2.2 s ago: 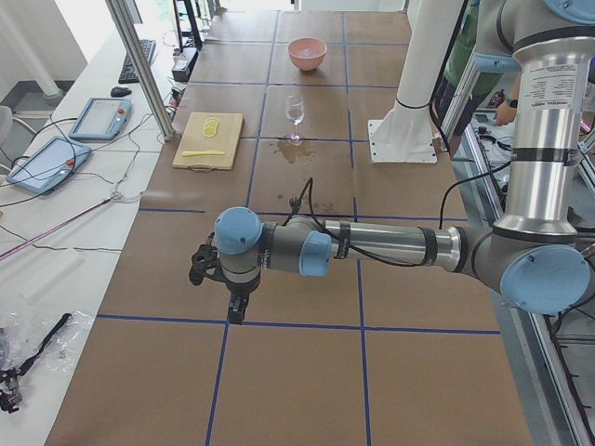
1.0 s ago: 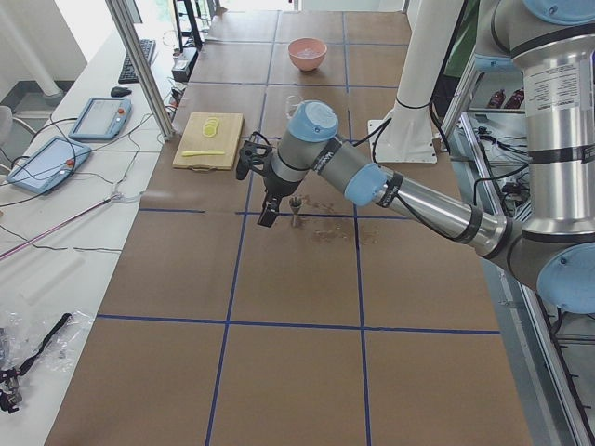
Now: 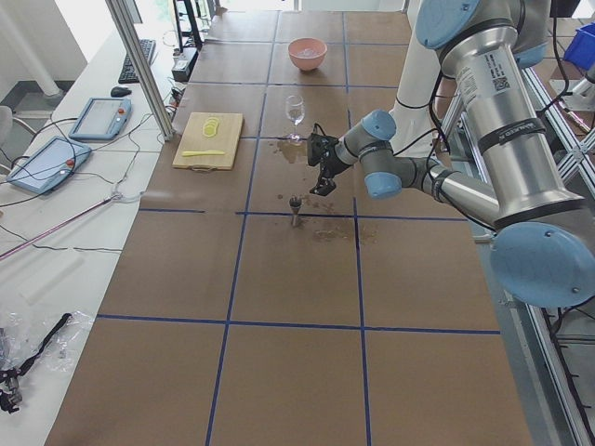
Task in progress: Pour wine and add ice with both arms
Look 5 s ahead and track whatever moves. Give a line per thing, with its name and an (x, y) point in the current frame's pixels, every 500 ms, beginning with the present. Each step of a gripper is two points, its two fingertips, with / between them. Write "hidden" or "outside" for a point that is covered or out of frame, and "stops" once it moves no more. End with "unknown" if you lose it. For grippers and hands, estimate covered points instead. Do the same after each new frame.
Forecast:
robot's left gripper: (311, 192)/(311, 167) (322, 204)/(318, 181) (315, 217)/(312, 195) (308, 221)/(306, 201) (305, 225)/(303, 206) (302, 223)/(301, 204) (297, 223)/(296, 203) (295, 220)/(294, 203) (292, 220)/(291, 208) (290, 217)/(290, 208) (287, 206)/(287, 201)

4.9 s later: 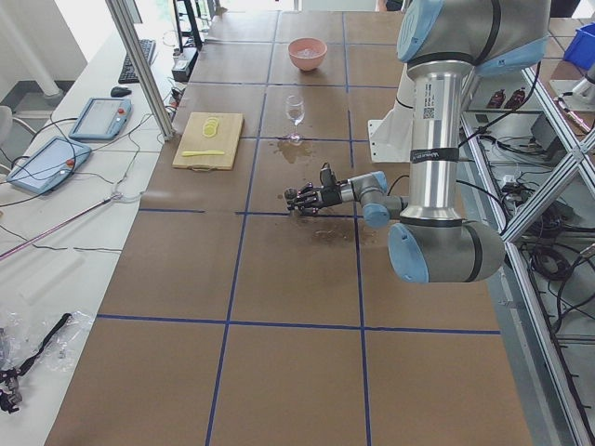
steel jigger: (292, 203) (285, 186) (278, 169) (274, 152) (270, 136) (274, 123) (277, 111) (281, 102) (286, 101) (291, 99) (293, 97)
robot's left gripper: (287, 208)/(287, 203) (280, 195)/(279, 190) (271, 173)/(270, 168) (264, 155)/(264, 150) (264, 141)/(264, 137) (268, 123)/(269, 120) (271, 112)/(273, 108) (277, 106)/(279, 103) (283, 107)/(286, 105) (284, 102)/(286, 101) (287, 102)/(289, 102)
robot's right gripper: (278, 5)/outside (278, 5)/outside (278, 5)/outside (278, 6)/(281, 1) (280, 11)/(283, 6) (287, 19)/(291, 13) (295, 30)/(299, 24) (302, 33)/(305, 27) stops

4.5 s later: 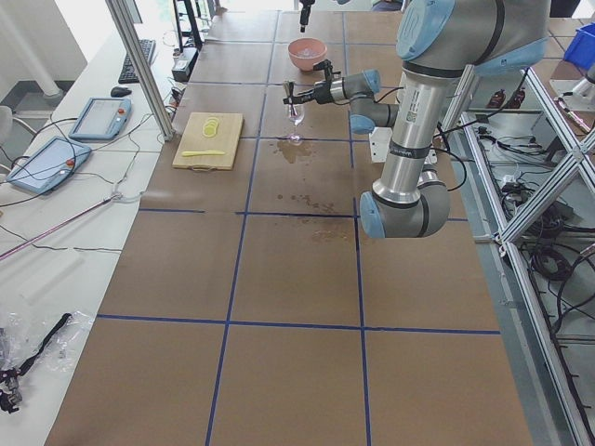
steel jigger: (291, 98) (293, 97) (294, 96) (293, 95) (292, 95) (291, 95) (291, 95) (291, 95) (292, 104) (292, 130) (293, 155)
robot's left gripper: (284, 102)/(286, 102) (287, 101)/(289, 102) (288, 100)/(290, 102) (288, 100)/(290, 103) (287, 97)/(289, 101) (286, 95)/(287, 100) (286, 95)/(287, 100) (286, 95)/(287, 99) (286, 99)/(288, 102) (285, 126)/(287, 129) (286, 158)/(288, 160)

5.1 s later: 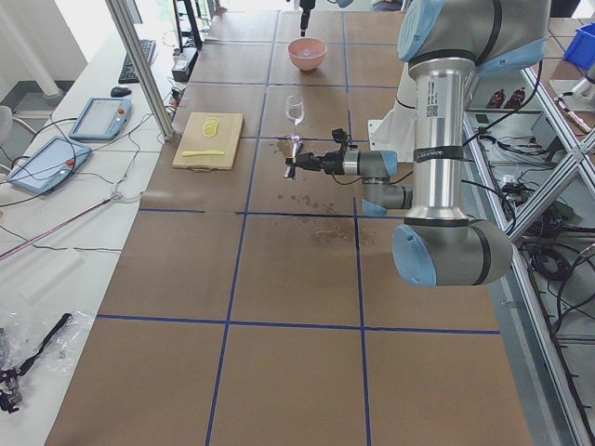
steel jigger: (293, 160) (294, 165) (294, 170) (295, 173) (295, 175) (295, 180) (295, 185) (295, 191) (295, 197) (296, 201) (296, 203)
robot's left gripper: (286, 162)/(288, 163) (286, 168)/(288, 169) (286, 173)/(288, 173) (286, 174)/(288, 174) (286, 174)/(288, 174) (286, 174)/(288, 174) (287, 182)/(289, 180) (288, 195)/(289, 191) (289, 201)/(290, 196) (291, 206)/(292, 202) (292, 208)/(292, 203)
robot's right gripper: (304, 40)/(306, 32) (304, 49)/(306, 41) (306, 56)/(308, 48) (307, 57)/(308, 51) (308, 57)/(308, 53) (307, 53)/(308, 50) (304, 44)/(304, 42) (303, 41)/(303, 39) (304, 39)/(304, 38) (304, 30)/(304, 29) (299, 24)/(299, 25)

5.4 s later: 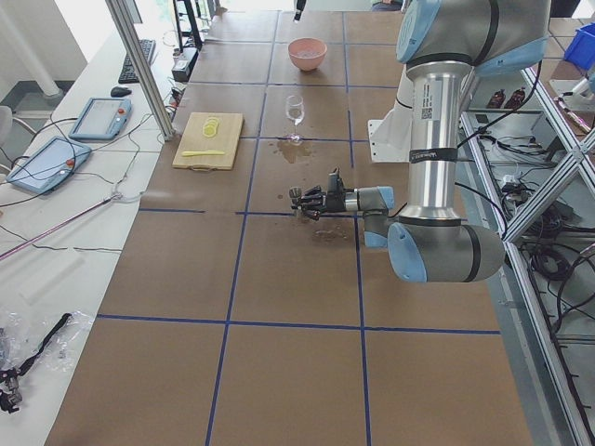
robot's left gripper: (292, 207)/(292, 202) (291, 210)/(292, 205) (292, 213)/(293, 208) (292, 213)/(293, 209) (291, 214)/(292, 209) (291, 215)/(292, 207) (292, 218)/(295, 202) (294, 219)/(299, 200) (300, 221)/(306, 201) (313, 224)/(321, 204) (336, 220)/(341, 198)
robot's right gripper: (297, 24)/(298, 24) (297, 23)/(298, 24) (297, 23)/(298, 24) (297, 23)/(298, 24) (297, 23)/(298, 24) (297, 23)/(298, 24) (297, 23)/(298, 24) (297, 24)/(297, 25) (295, 26)/(295, 27) (294, 40)/(294, 41) (296, 58)/(297, 59)

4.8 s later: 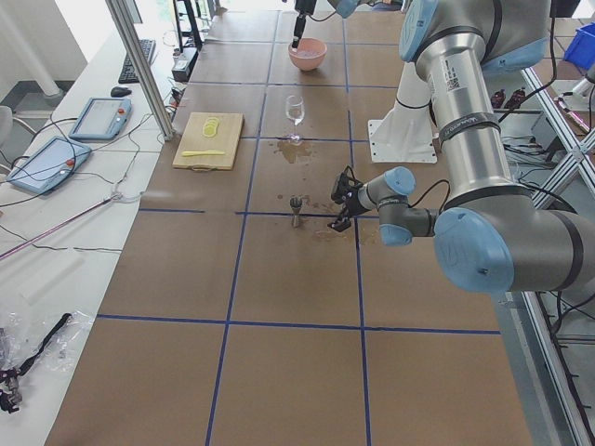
robot's left gripper: (328, 226)/(335, 204) (341, 211)/(345, 190) (329, 193)/(332, 171) (317, 183)/(321, 162) (303, 168)/(308, 149) (296, 166)/(303, 147) (261, 179)/(273, 160) (232, 216)/(249, 195) (224, 256)/(241, 230) (229, 280)/(244, 251) (238, 296)/(250, 266)
robot's right gripper: (295, 51)/(295, 52) (297, 74)/(298, 74) (296, 88)/(297, 88) (298, 94)/(298, 93) (298, 93)/(298, 93) (295, 88)/(297, 87) (289, 79)/(290, 76) (279, 67)/(278, 59) (272, 47)/(269, 39) (275, 28)/(270, 20) (282, 15)/(280, 8)

